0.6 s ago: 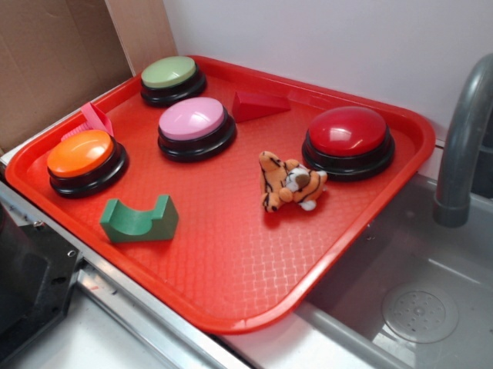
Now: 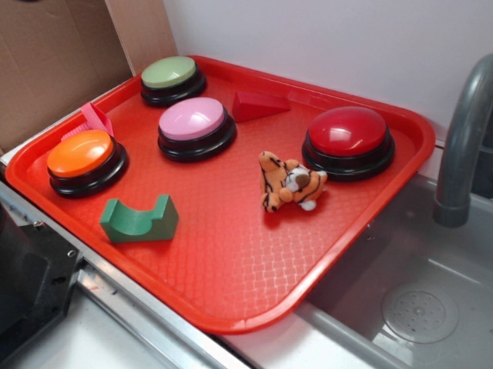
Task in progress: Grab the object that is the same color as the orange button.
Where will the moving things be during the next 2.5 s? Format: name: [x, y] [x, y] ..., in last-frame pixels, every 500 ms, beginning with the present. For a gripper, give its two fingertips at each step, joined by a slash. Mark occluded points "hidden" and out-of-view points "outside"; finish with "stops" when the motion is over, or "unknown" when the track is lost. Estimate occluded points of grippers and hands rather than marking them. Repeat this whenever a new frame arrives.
orange plush tiger: [291, 183] [291, 183] [291, 183] [291, 183] [280, 184] [269, 185]
robot's right gripper: outside/[59, 6] [204, 84]/[227, 120] [250, 137]/[274, 179] [279, 163]/[301, 207] [297, 190]/[316, 226] [268, 181]/[283, 208]

